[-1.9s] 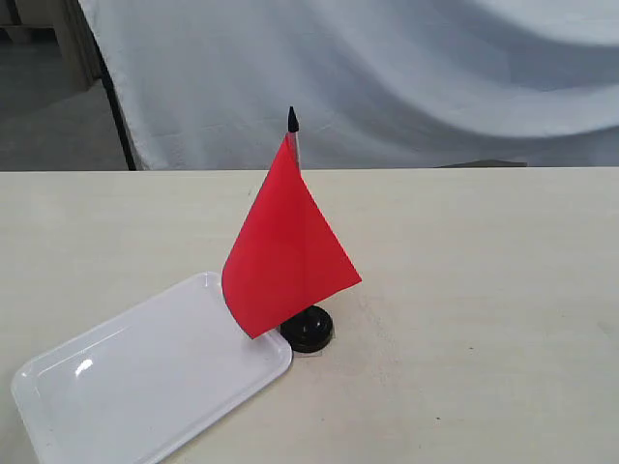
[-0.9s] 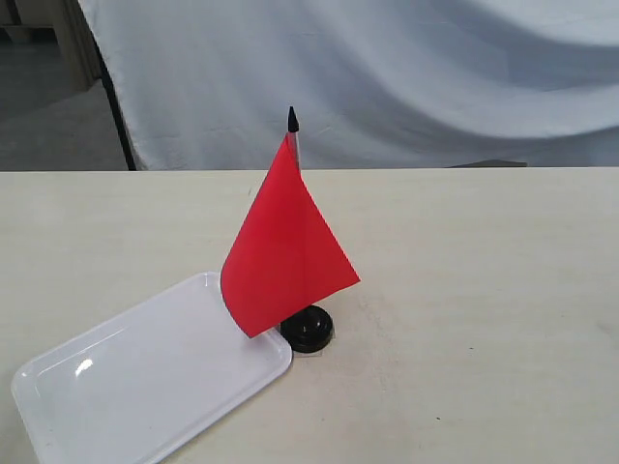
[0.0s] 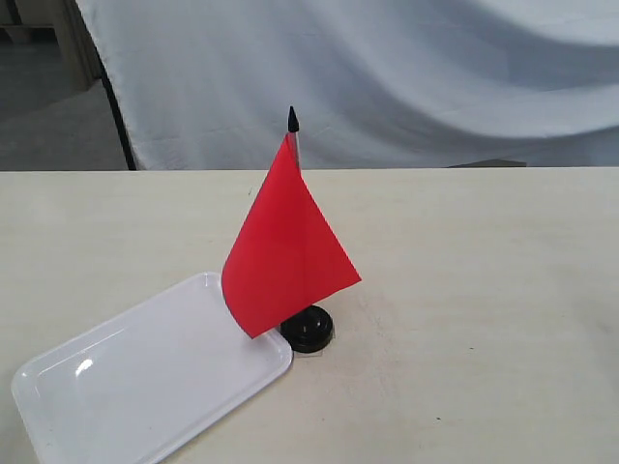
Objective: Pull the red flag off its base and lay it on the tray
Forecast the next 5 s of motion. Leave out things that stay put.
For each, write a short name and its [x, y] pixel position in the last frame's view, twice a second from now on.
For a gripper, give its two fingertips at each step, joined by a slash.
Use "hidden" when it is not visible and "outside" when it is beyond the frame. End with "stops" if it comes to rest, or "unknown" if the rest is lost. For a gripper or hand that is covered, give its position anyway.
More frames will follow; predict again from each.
red flag on pole: [286, 247] [286, 247] [286, 247] [286, 247] [286, 247] [280, 247] [280, 235] [214, 218] [167, 282] [172, 345] [184, 334]
robot's right gripper: outside [497, 293]/[497, 293] [389, 319]/[390, 319] [350, 295]/[410, 255] [321, 275]/[372, 228] [261, 301]/[304, 243] [279, 277]/[281, 274] [271, 247]/[273, 245] [215, 300]/[215, 297] [231, 356]/[215, 285] [208, 342]/[198, 283]

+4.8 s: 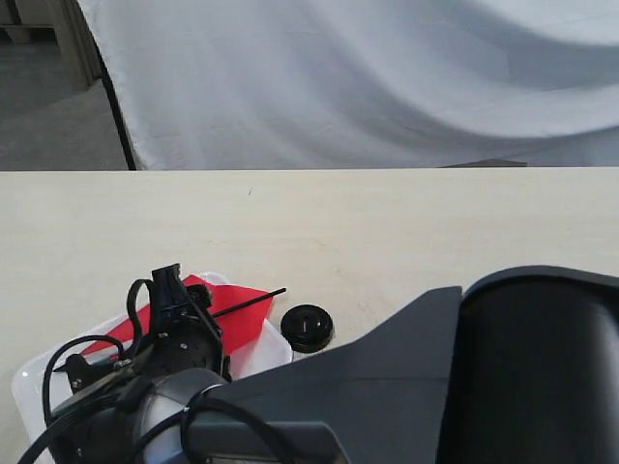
robot's right gripper: [217, 352]/[201, 293] [210, 292]/[210, 290] [368, 239]/[368, 239] outside outside outside outside outside outside outside outside

